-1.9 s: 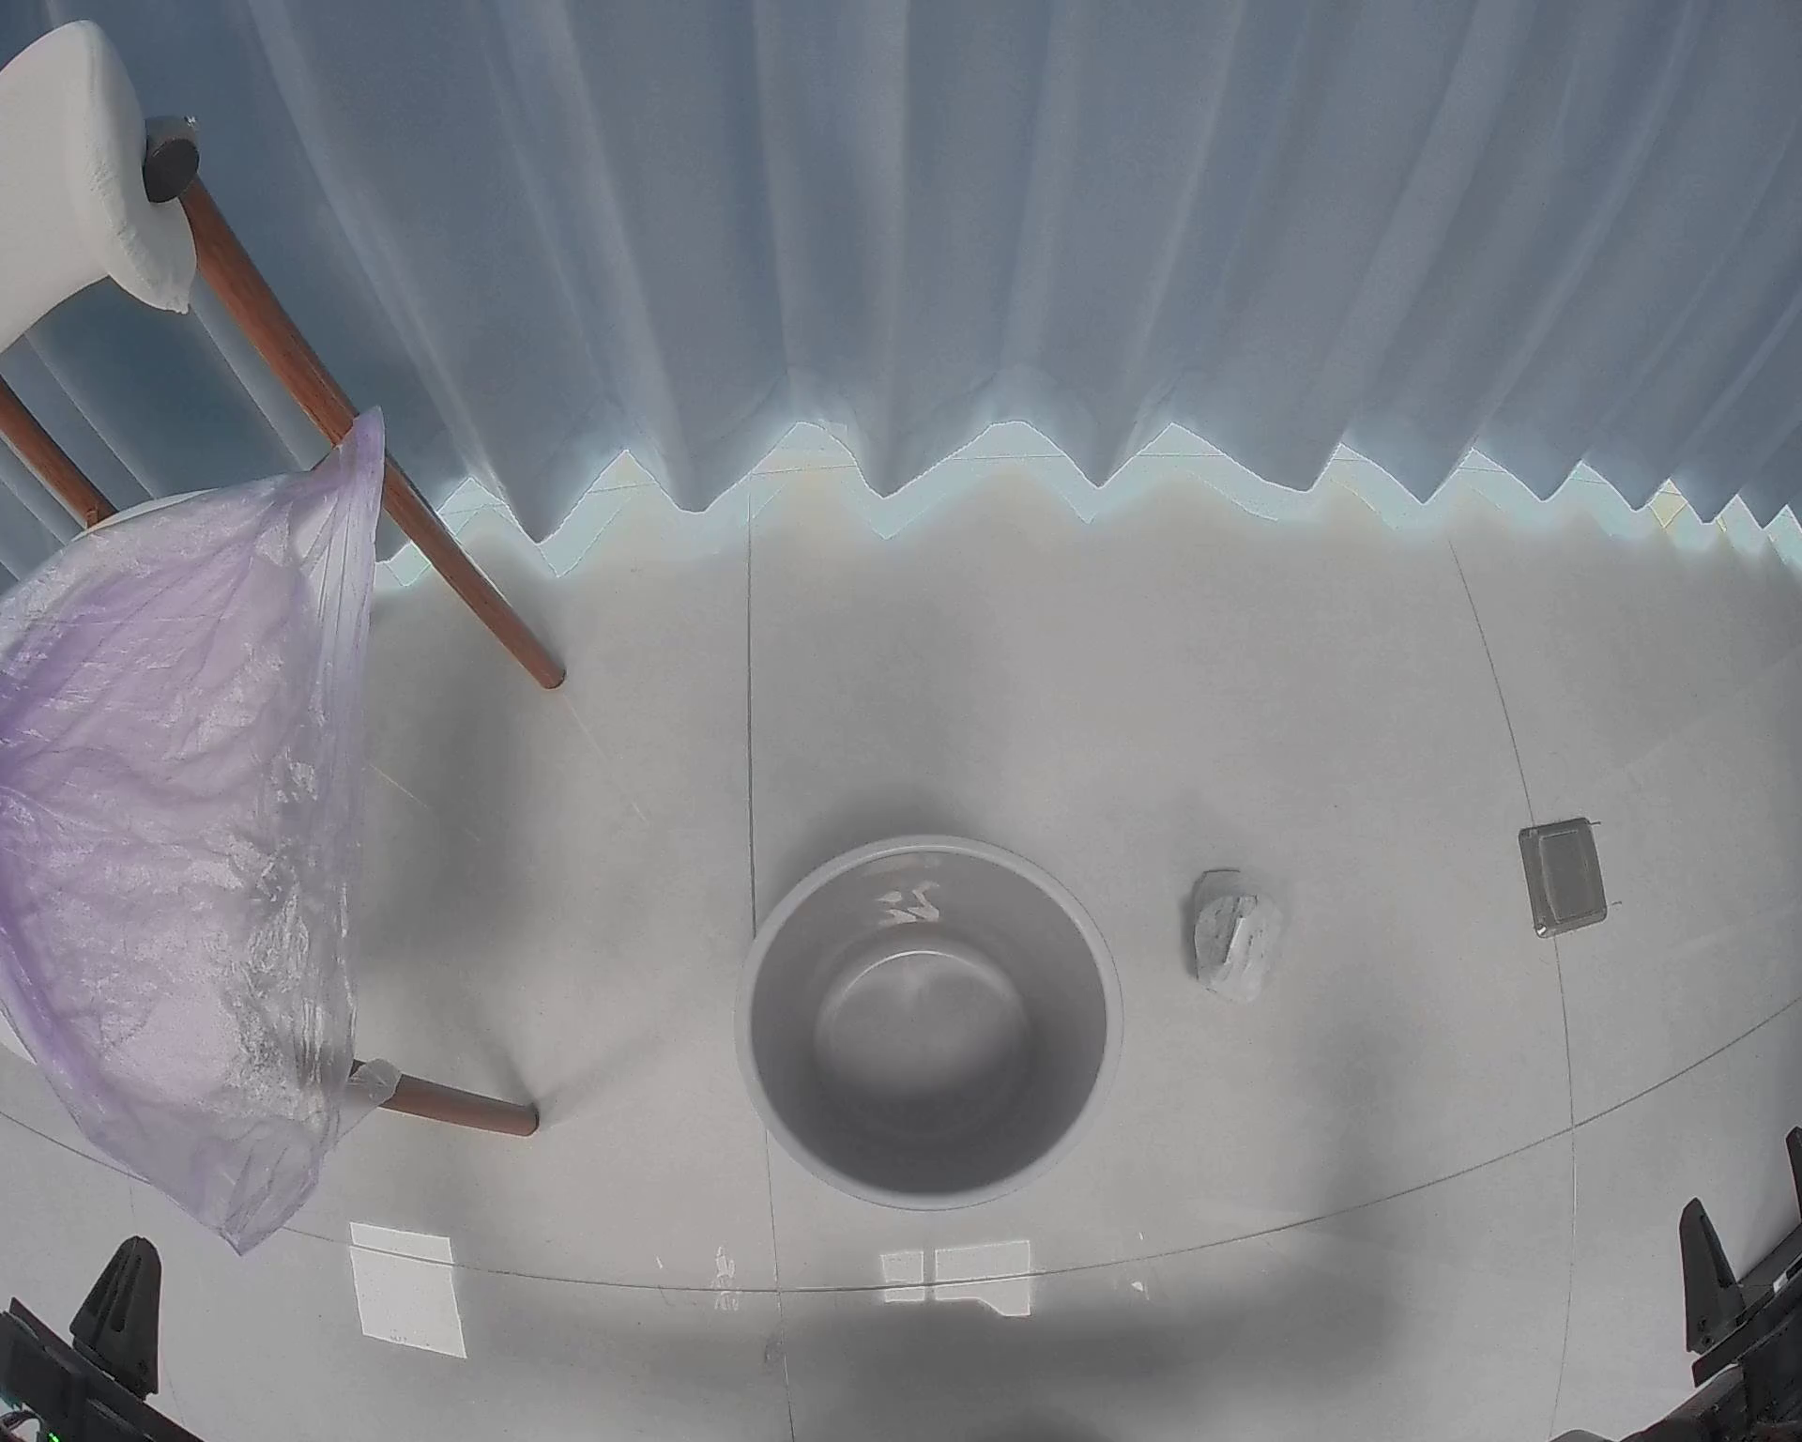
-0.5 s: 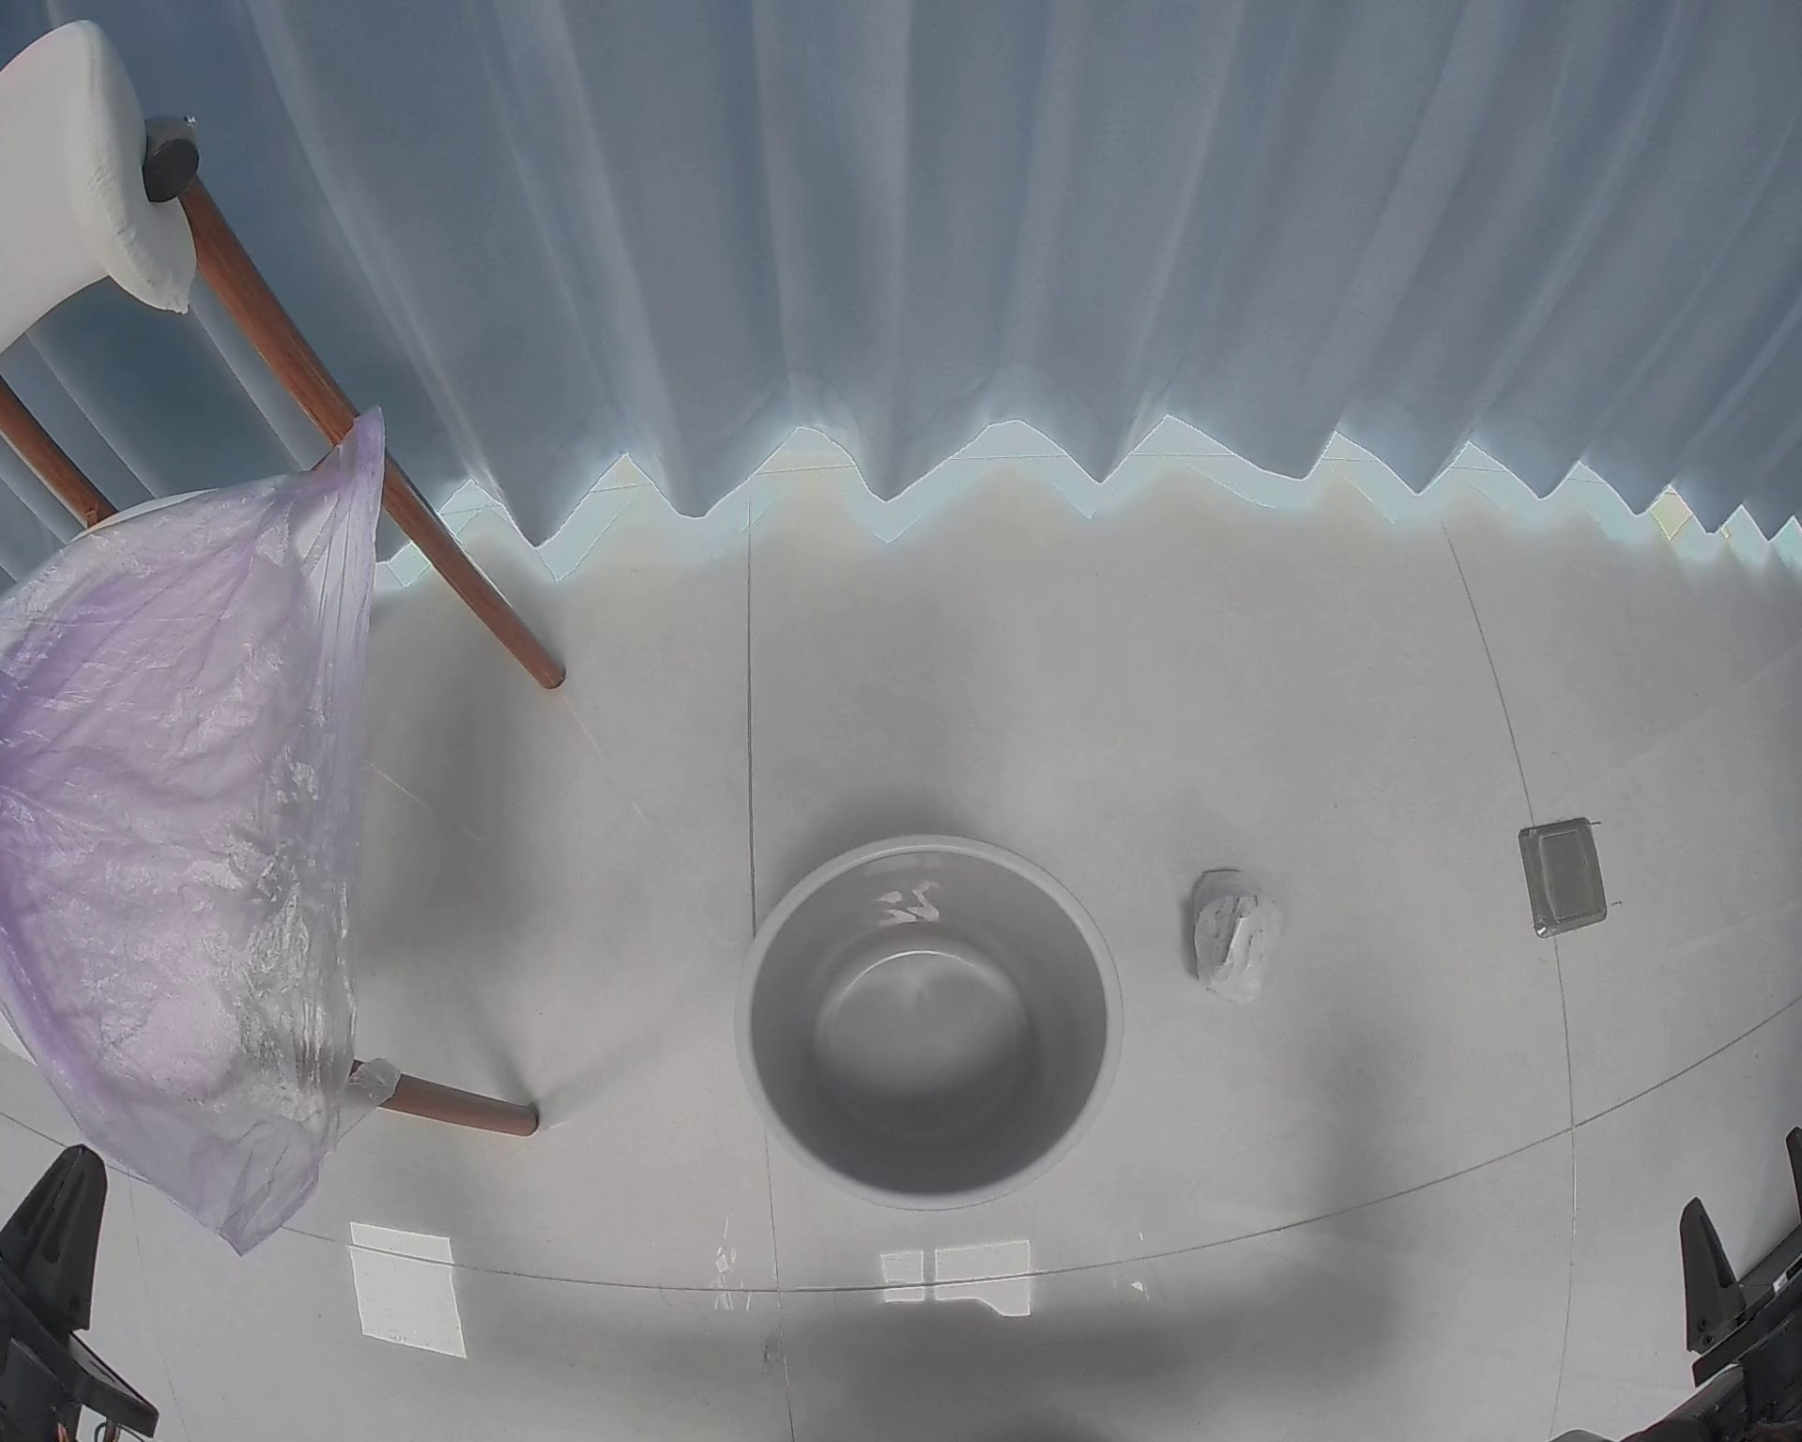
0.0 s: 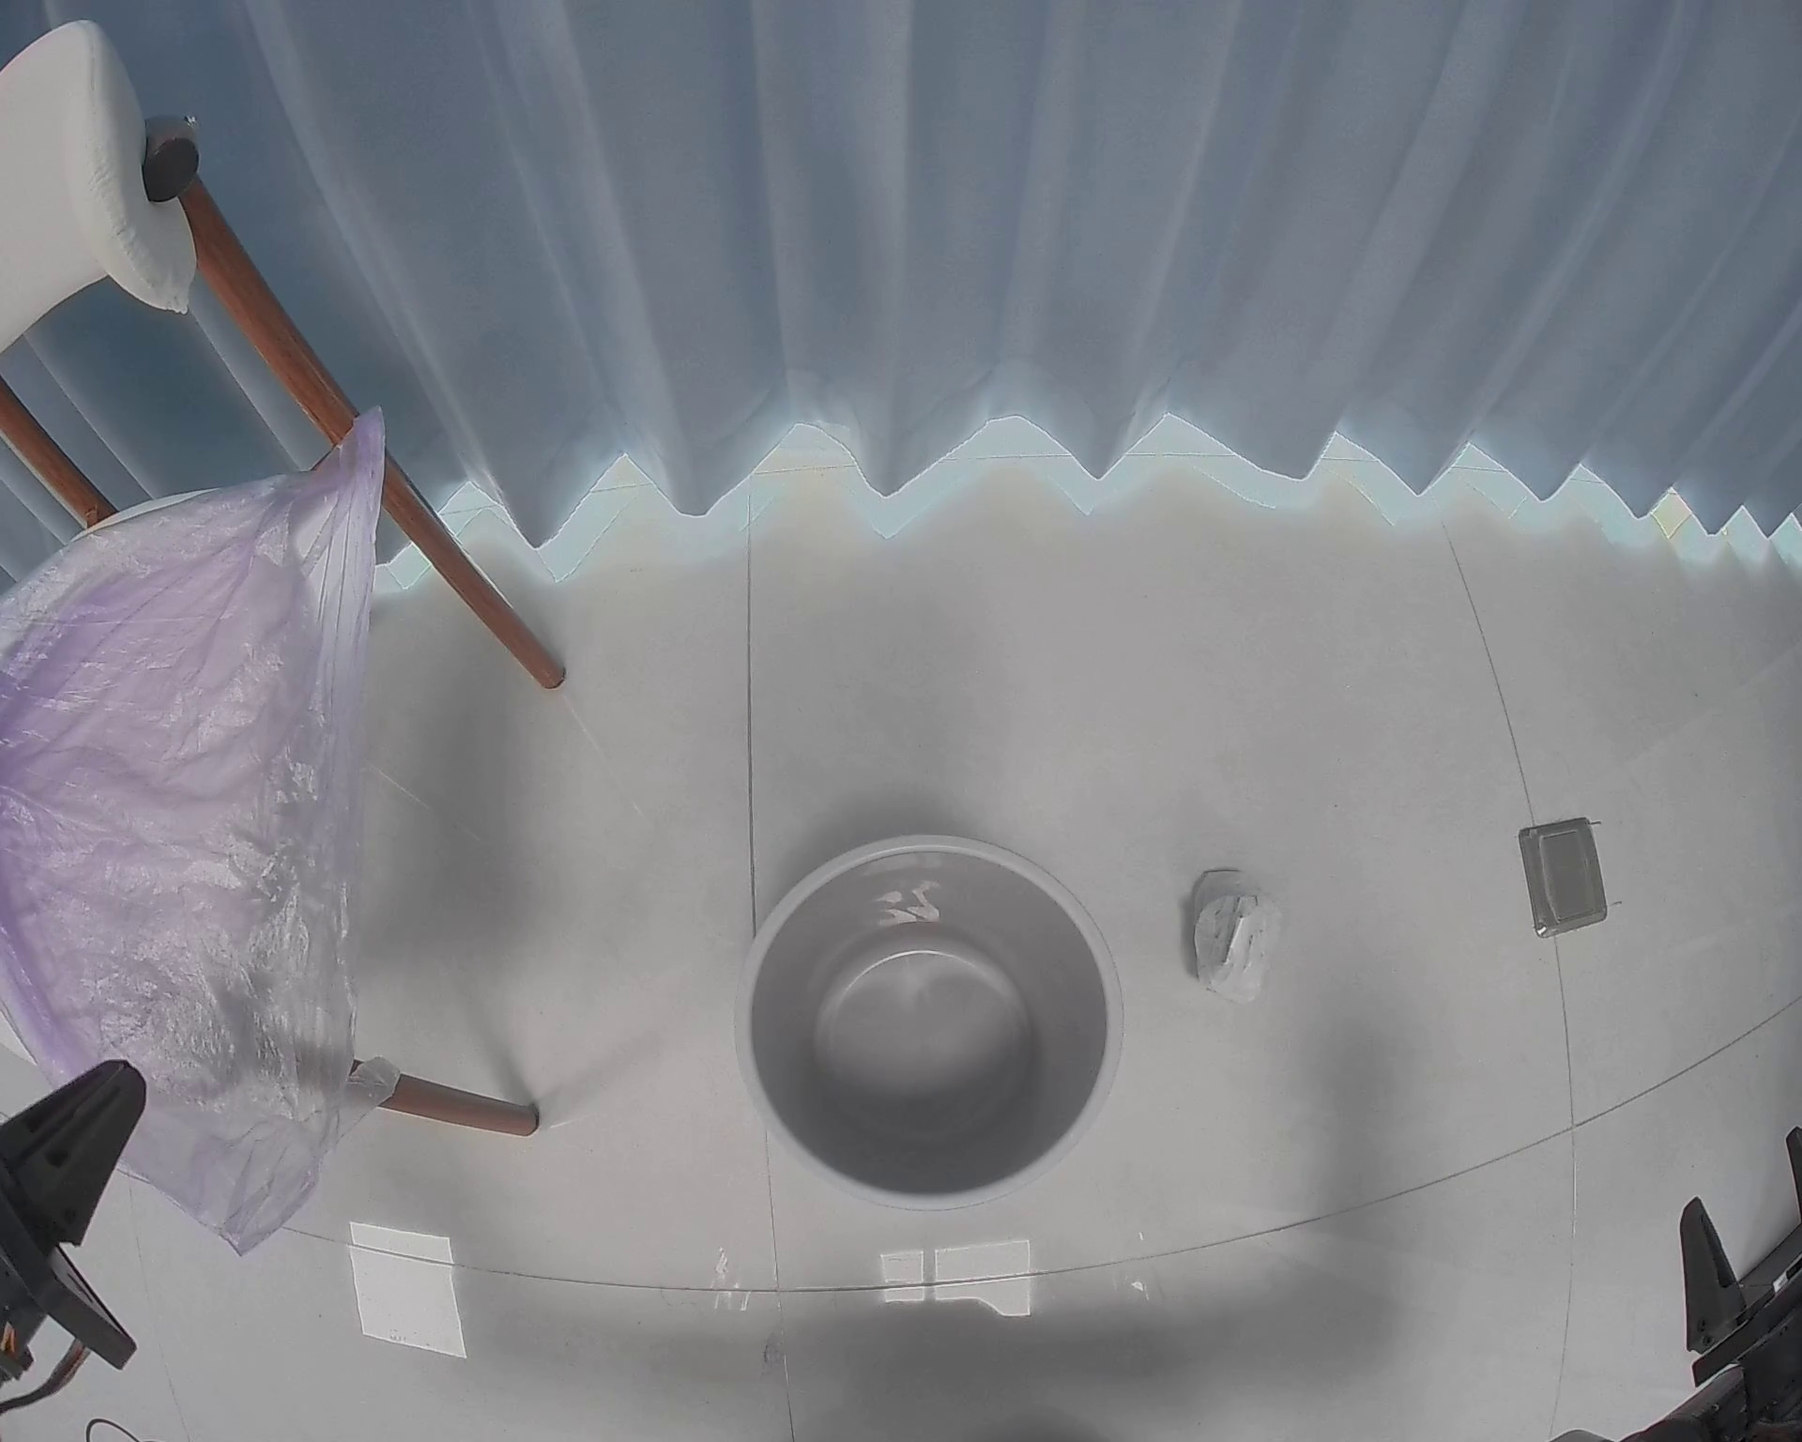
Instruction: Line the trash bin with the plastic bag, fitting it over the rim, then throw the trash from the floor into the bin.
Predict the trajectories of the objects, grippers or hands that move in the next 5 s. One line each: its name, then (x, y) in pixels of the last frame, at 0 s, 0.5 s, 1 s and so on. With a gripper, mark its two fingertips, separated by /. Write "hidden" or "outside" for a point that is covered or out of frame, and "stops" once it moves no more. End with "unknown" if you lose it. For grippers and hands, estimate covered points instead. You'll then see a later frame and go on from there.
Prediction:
robot's left gripper: (125, 1069)/(133, 1079) (205, 998)/(213, 1011) (223, 893)/(232, 906) (284, 770)/(318, 808) (260, 740)/(423, 885) (237, 775)/(387, 901) (277, 692)/(427, 800) (279, 665)/(417, 769) (292, 700)/(353, 747) (292, 691)/(300, 696) (327, 736)/(335, 739)

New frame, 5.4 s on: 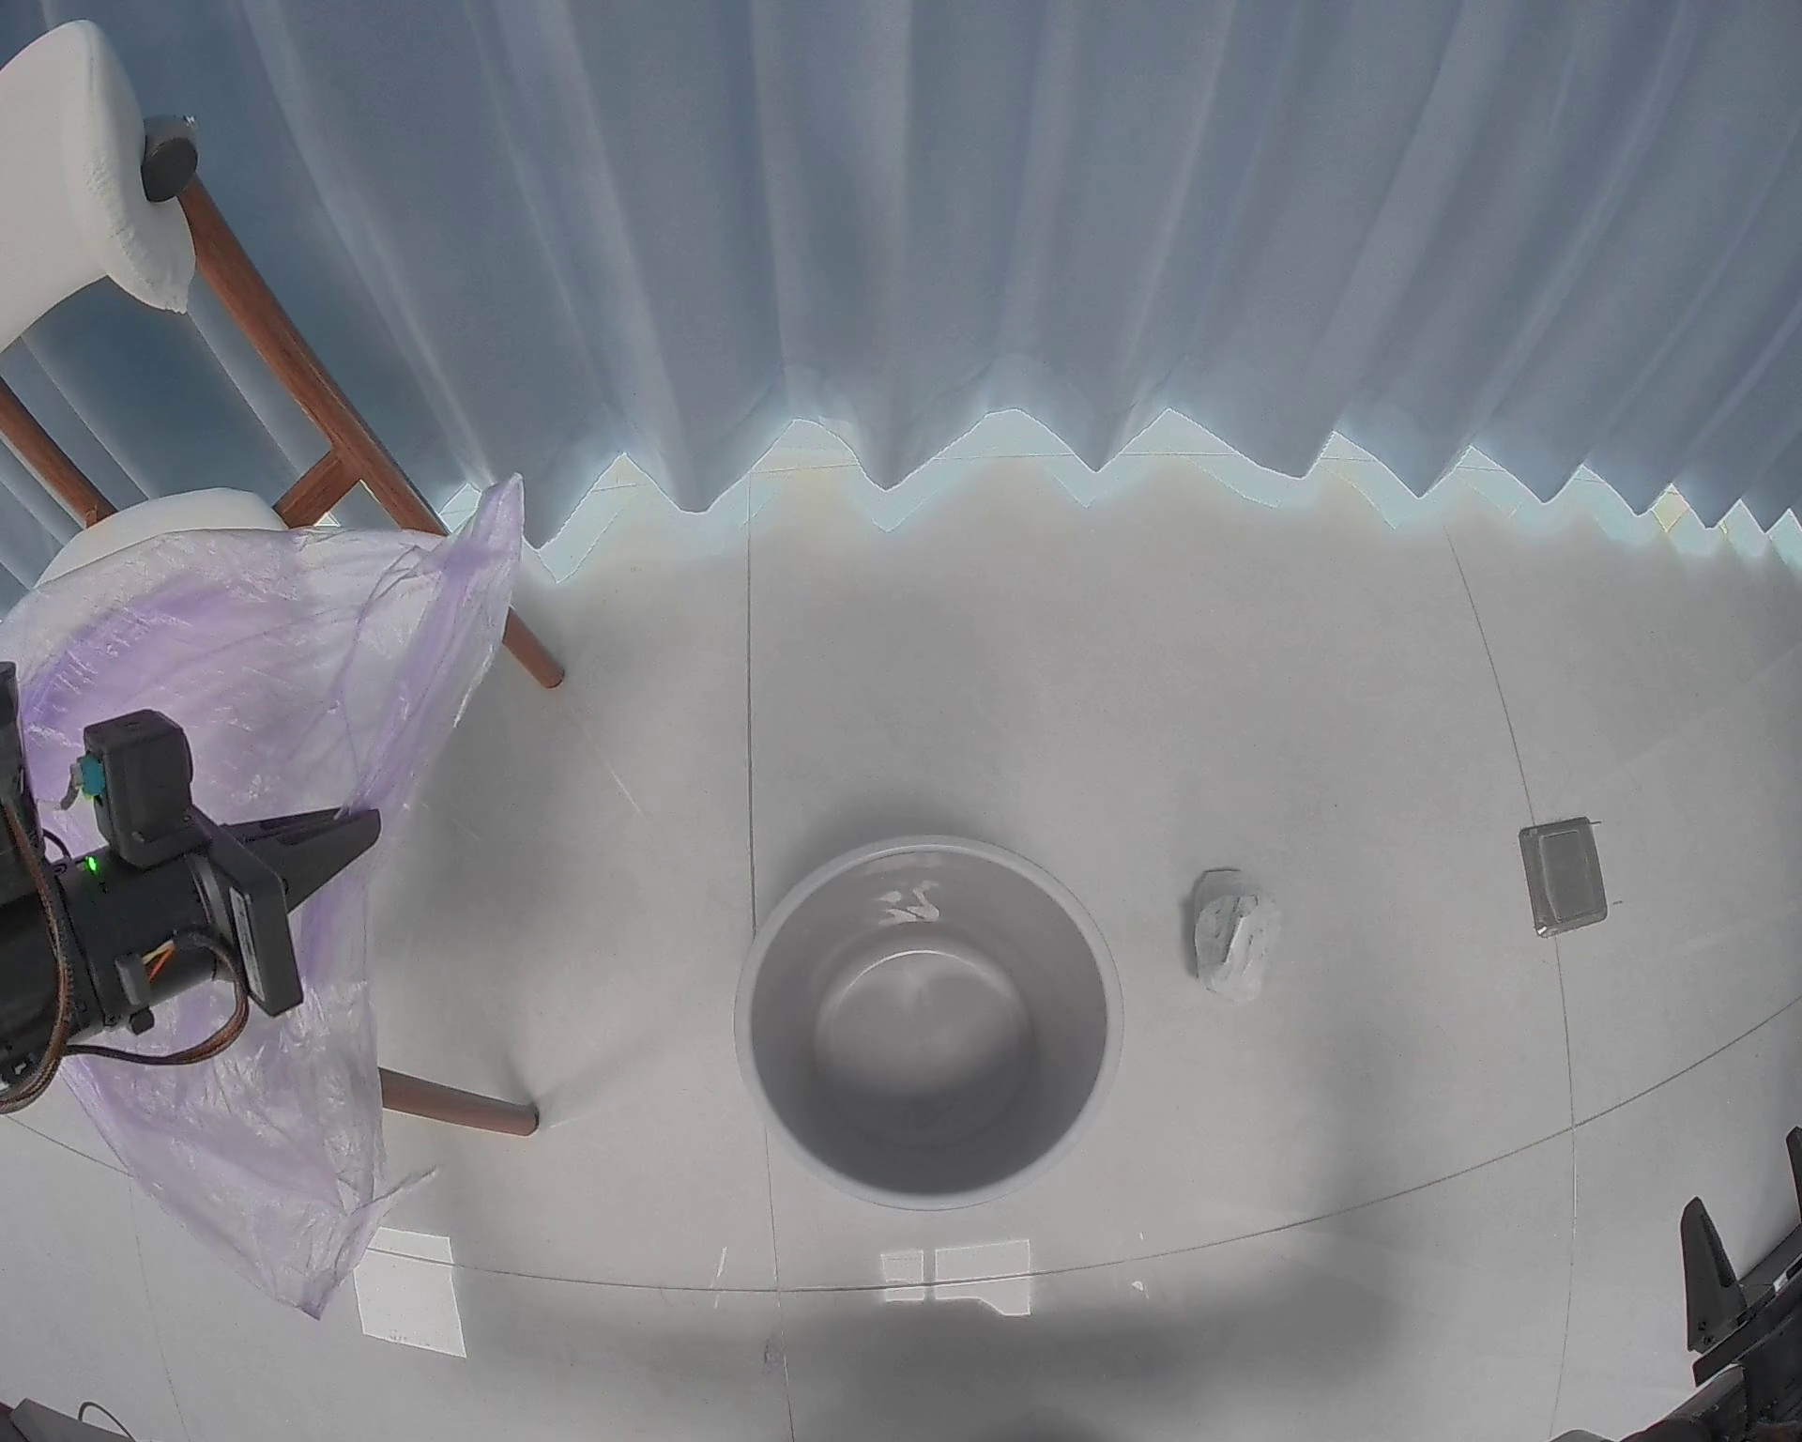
purple plastic bag: (220, 850) (221, 862) (233, 865) (312, 871) (485, 898) (684, 935) (751, 961) (819, 987) (855, 1007) (836, 1043) (843, 1094)
robot's left gripper: (366, 818)/(372, 822) (358, 857)/(361, 858) (320, 824)/(319, 820) (395, 857)/(392, 854) (611, 1002)/(606, 1003) (773, 1035)/(770, 1038) (815, 1043)/(815, 1045) (831, 1037)/(834, 1041) (767, 912)/(769, 913) (774, 872)/(777, 873) (881, 934)/(886, 937)

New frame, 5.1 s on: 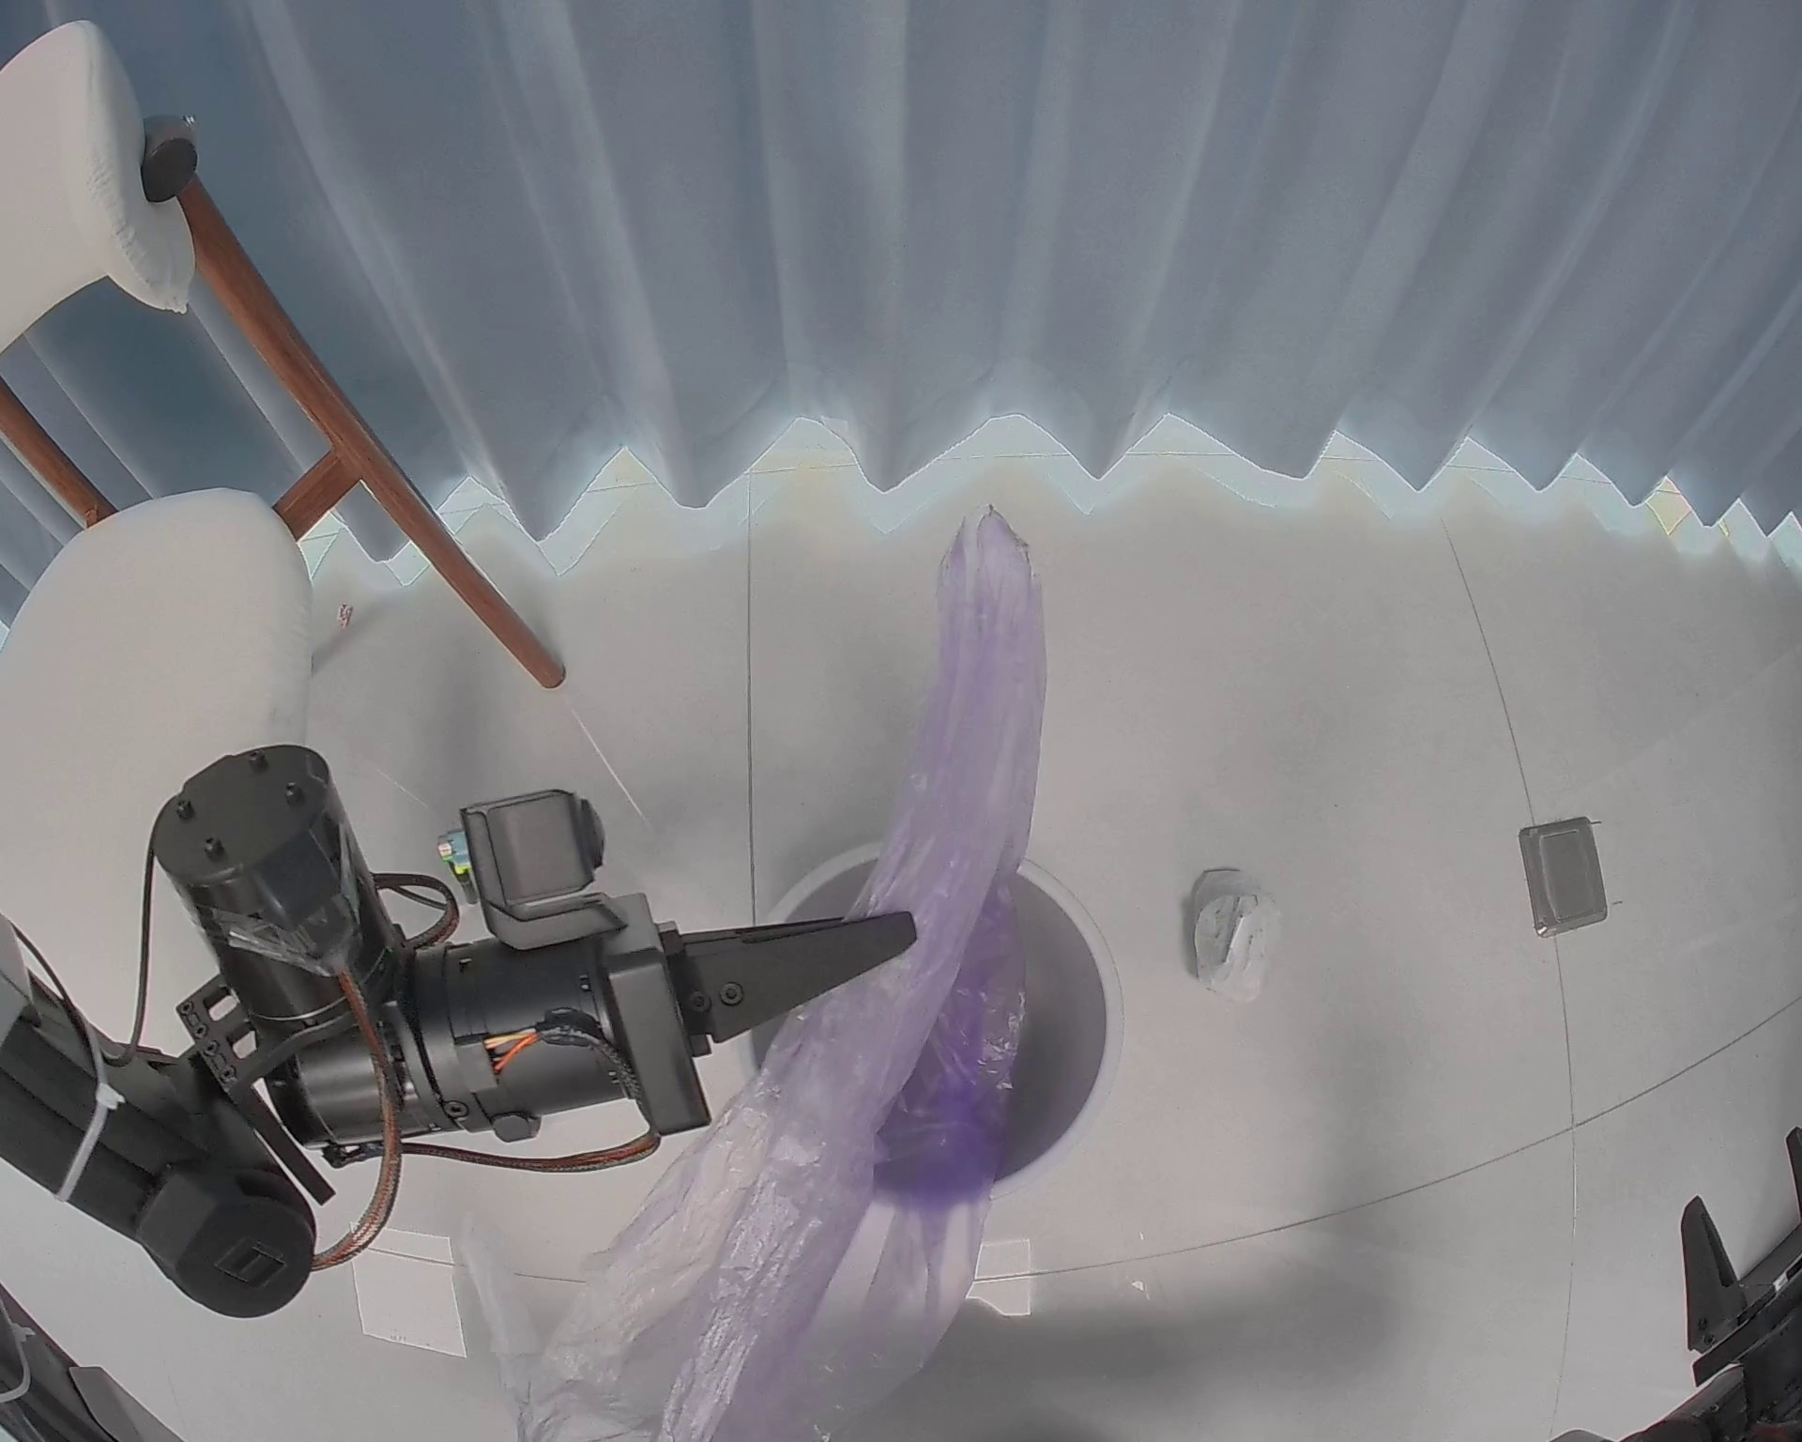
purple plastic bag: (845, 1104) (845, 1064) (872, 1035) (888, 1006) (888, 1000) (887, 1000) (886, 976) (895, 930) (907, 984) (923, 1013) (935, 1020)
robot's left gripper: (900, 927)/(904, 930) (968, 775)/(973, 775) (991, 644)/(997, 642) (967, 659)/(973, 657) (961, 661)/(967, 659) (967, 662)/(974, 661) (961, 660)/(967, 658) (959, 733)/(966, 732) (967, 833)/(975, 833) (937, 934)/(944, 935) (955, 1015)/(962, 1017)
robot's right gripper: (1696, 1206)/(1791, 1144) (1694, 1208)/(1790, 1144) (1731, 1166)/outside (1582, 1173)/(1653, 1135) (1279, 1278)/(1373, 1208) (1096, 1358)/(1112, 1345) (919, 1295)/(926, 1293) (923, 1001)/(930, 1004) (959, 1256)/(968, 1255) (1231, 1222)/(1238, 1222) (1255, 869)/(1261, 867)

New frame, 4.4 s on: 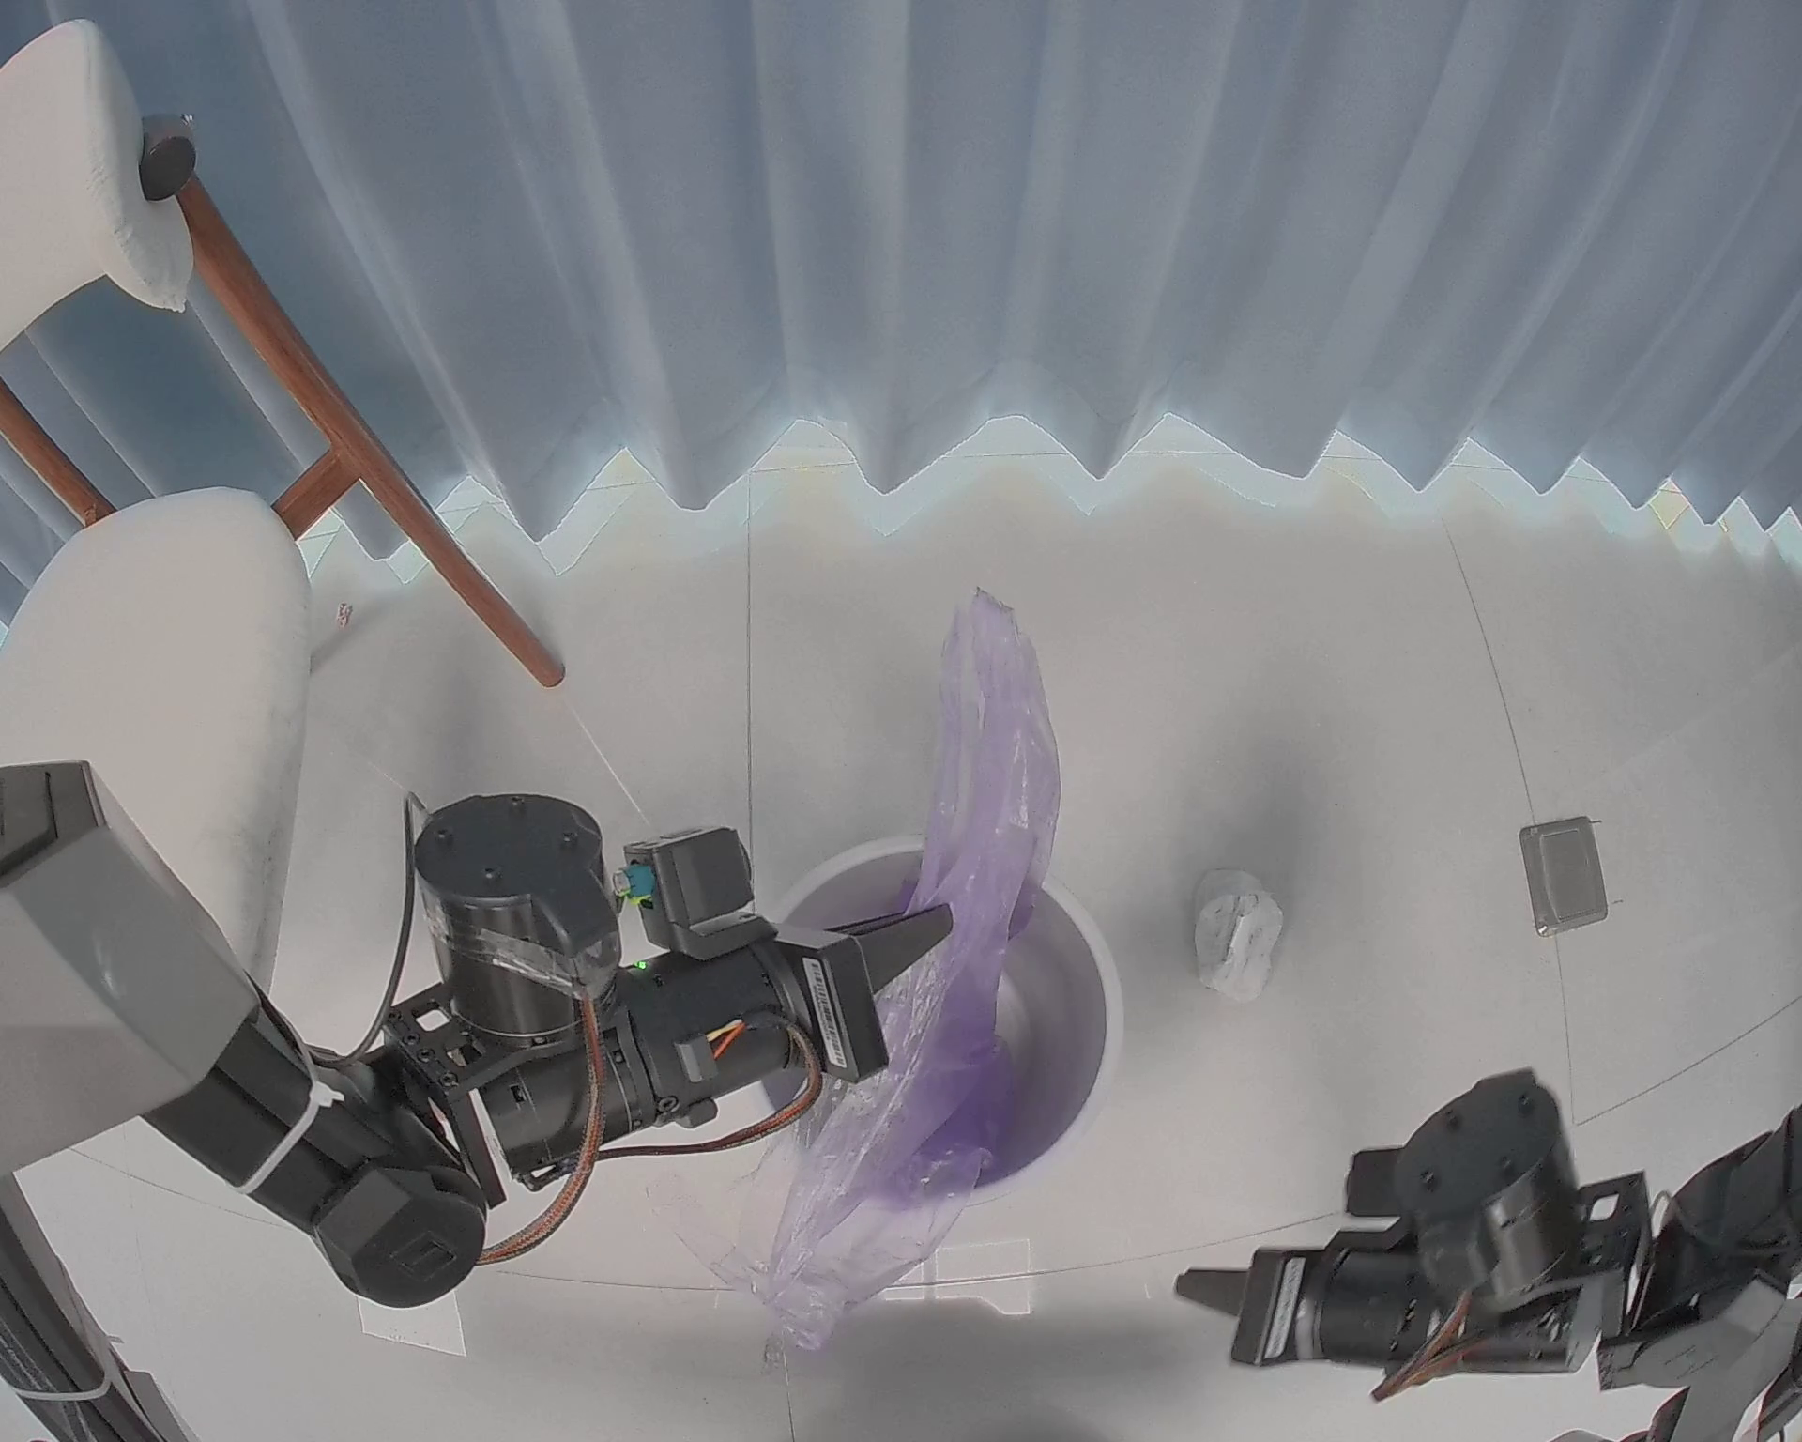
robot's left gripper: (939, 917)/(945, 918) (953, 1006)/(961, 1008) (953, 1021)/(960, 1023) (929, 1039)/(937, 1042) (912, 1047)/(919, 1049) (926, 1049)/(933, 1052) (956, 1043)/(964, 1046) (955, 1045)/(964, 1049) (943, 1039)/(952, 1042) (953, 1045)/(961, 1048) (987, 1073)/(995, 1077)
robot's right gripper: (1184, 1290)/(1192, 1290) (1276, 932)/(1282, 931) (1128, 777)/(1134, 773) (971, 921)/(977, 915) (1125, 864)/(1131, 862) (1219, 956)/(1310, 1004) (1106, 883)/(1239, 933) (1070, 882)/(1205, 930) (1074, 922)/(1207, 964) (1039, 915)/(1177, 956) (981, 893)/(1127, 932)

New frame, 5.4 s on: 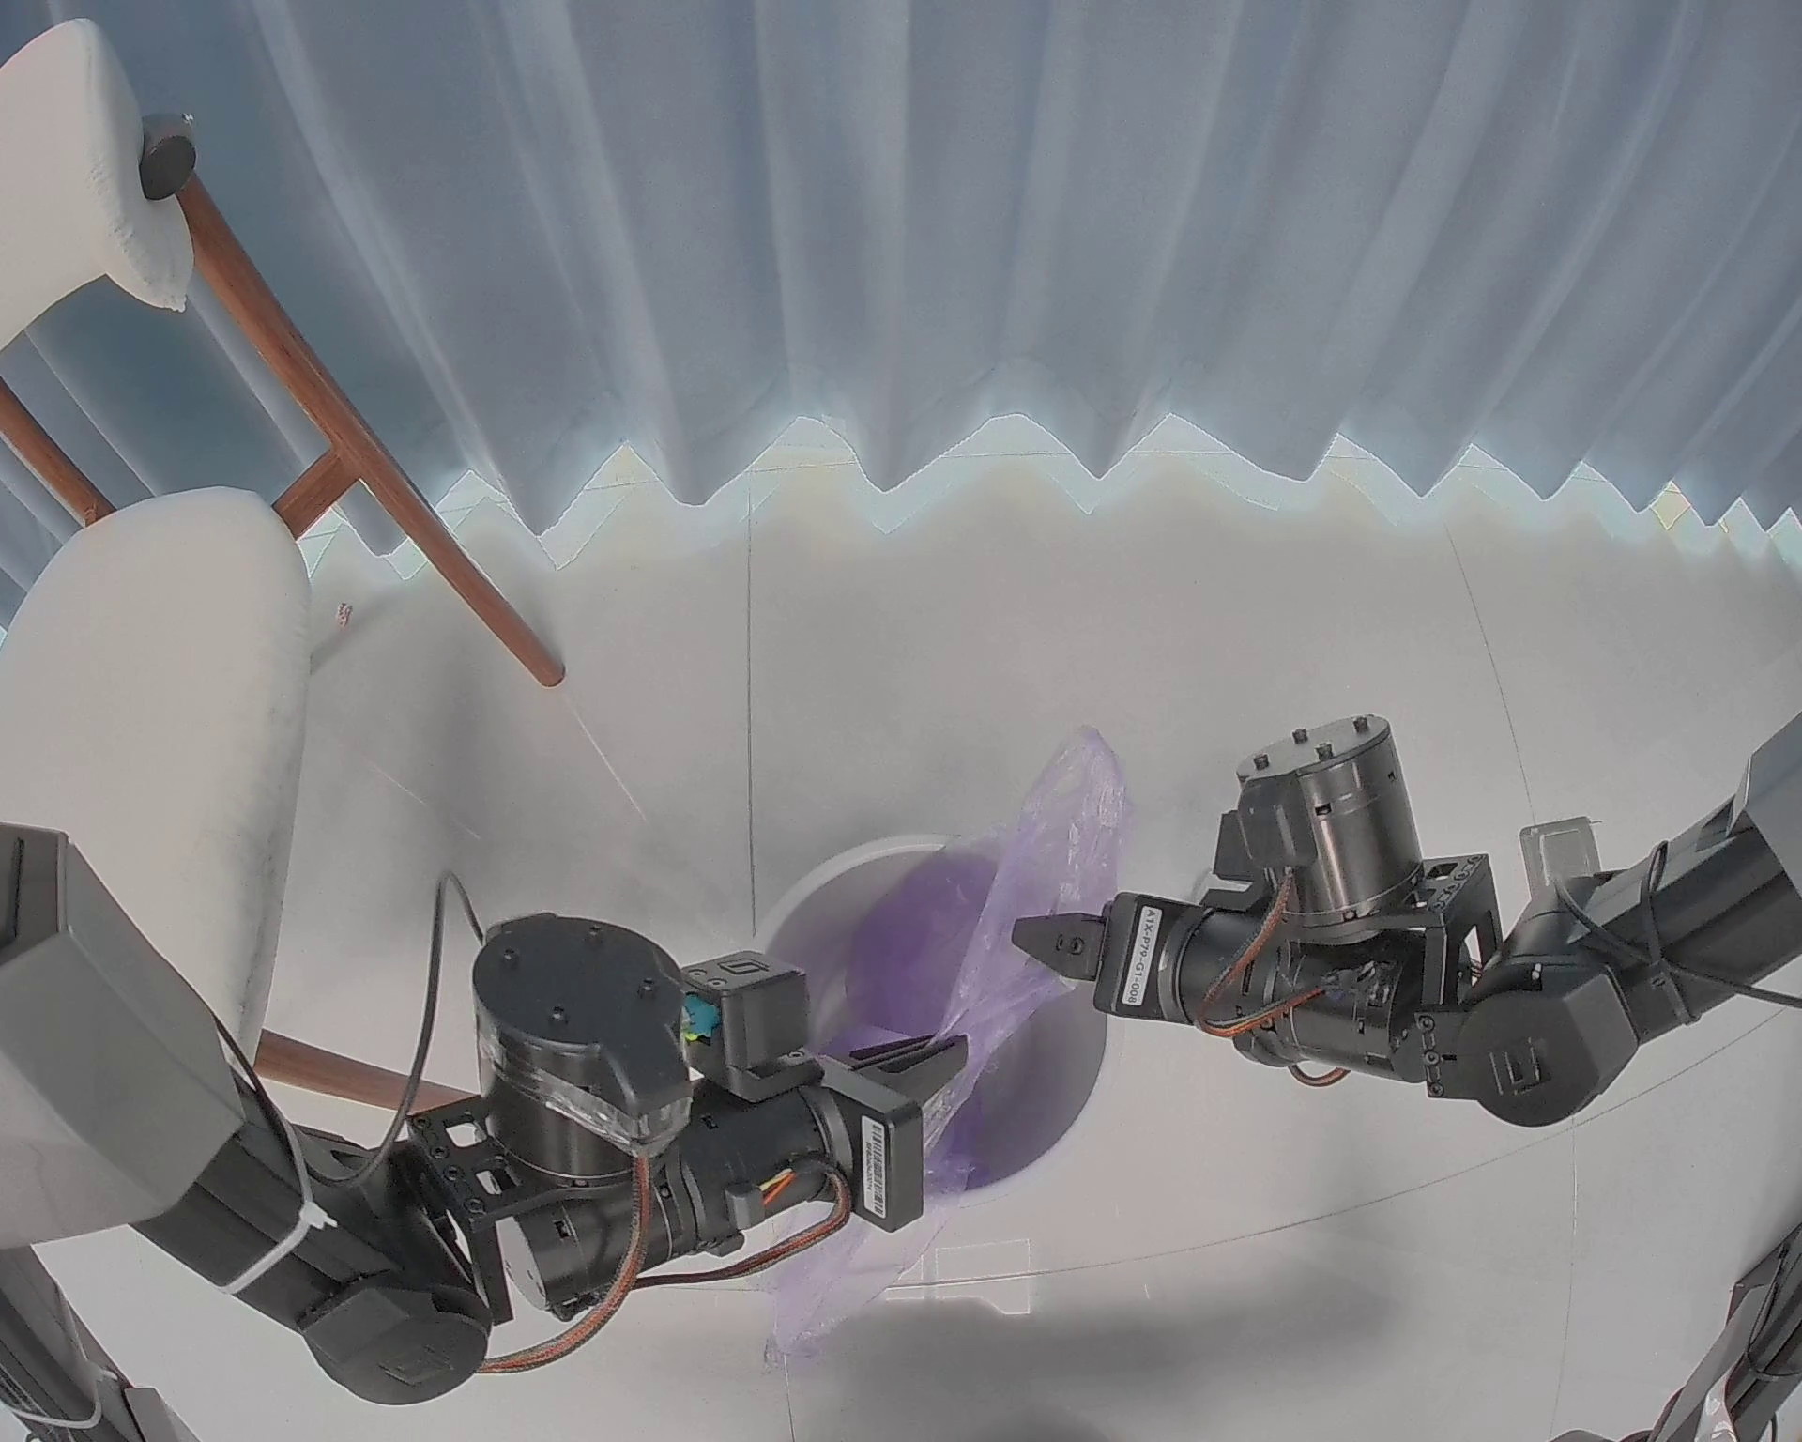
purple plastic bag: (955, 1022) (946, 1042) (933, 1044) (924, 1047) (921, 1049) (922, 1048) (924, 1048) (924, 1044) (922, 1015) (919, 955) (915, 932)
robot's left gripper: (956, 1045)/(964, 1048) (943, 1036)/(951, 1039) (909, 1025)/(917, 1028) (764, 988)/(924, 1024) (606, 1120)/(751, 1163) (642, 1034)/(781, 1066) (672, 1134)/(799, 1173) (719, 1135)/(781, 1152) (731, 1072)/(737, 1071) (776, 954)/(782, 951) (748, 854)/(753, 850)
robot's right gripper: (1028, 937)/(1172, 960) (1055, 950)/(1126, 961) (1035, 912)/(1044, 914) (1036, 873)/(1044, 874) (1055, 919)/(1063, 919) (1055, 922)/(1062, 922) (1056, 923)/(1064, 923) (1062, 918)/(1070, 918) (1102, 905)/(1109, 907) (1115, 811)/(1121, 813) (1099, 751)/(1105, 752)

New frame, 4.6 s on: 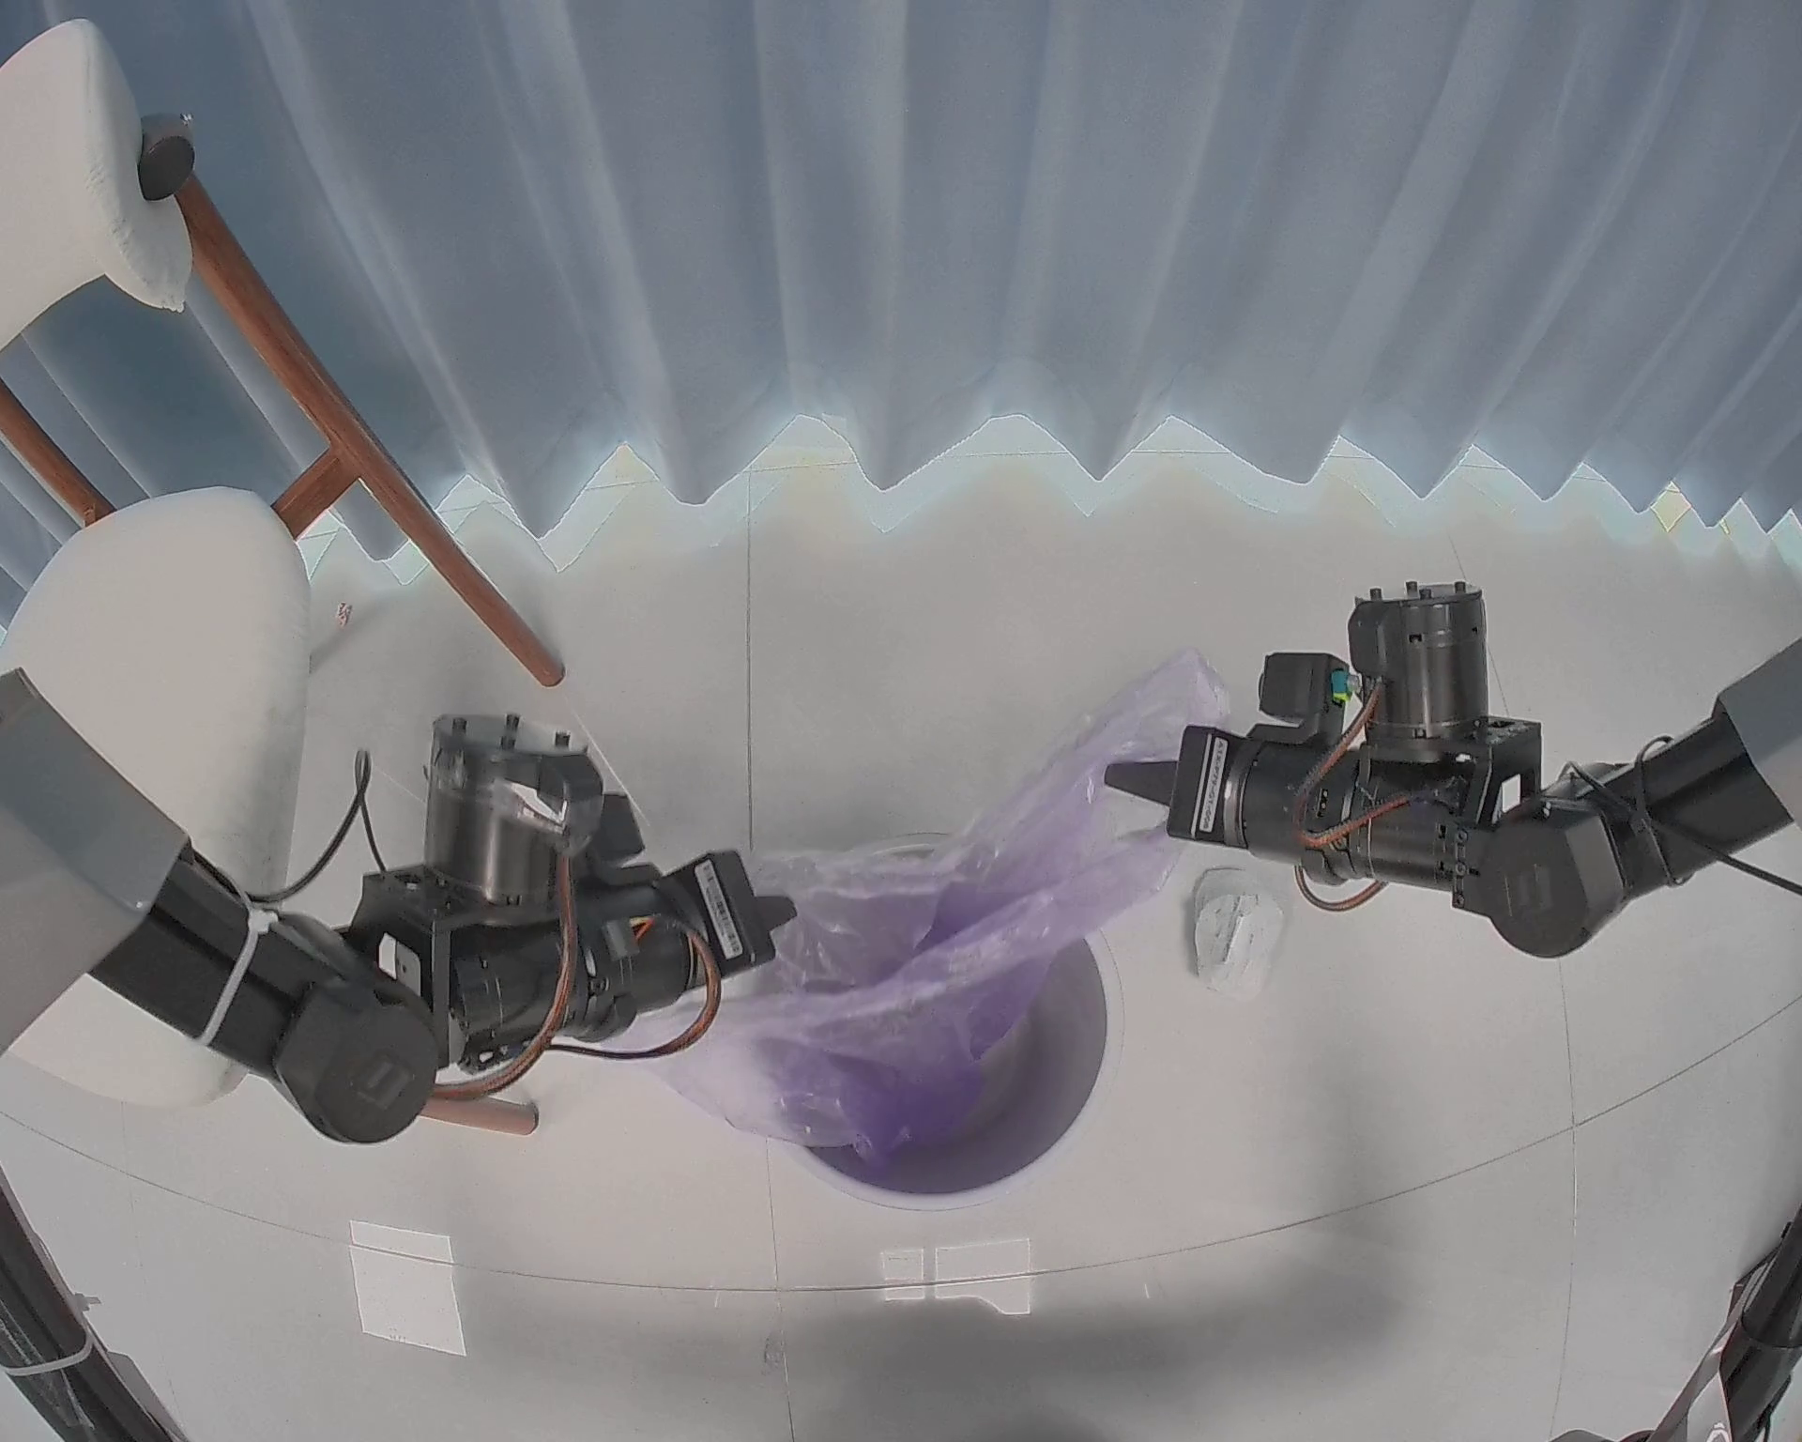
purple plastic bag: (918, 944) (914, 929) (911, 915) (904, 910) (890, 929) (912, 910) (929, 912) (924, 895) (915, 910) (916, 926) (914, 910)
robot's left gripper: (784, 912)/(791, 909) (740, 857)/(746, 854) (749, 851)/(755, 847) (780, 858)/(787, 855) (778, 854)/(785, 851) (746, 845)/(752, 842) (713, 935)/(720, 932) (714, 882)/(720, 878) (663, 932)/(669, 928) (667, 969)/(673, 965) (662, 939)/(668, 935)
robot's right gripper: (1115, 782)/(1121, 783) (1098, 756)/(1104, 758) (1068, 790)/(1166, 842) (1020, 868)/(1137, 946) (1013, 848)/(1111, 938) (1105, 973)/(1113, 976) (1165, 806)/(1171, 807) (1127, 699)/(1133, 700) (1141, 805)/(1146, 805) (1153, 853)/(1159, 854) (1085, 824)/(1185, 897)

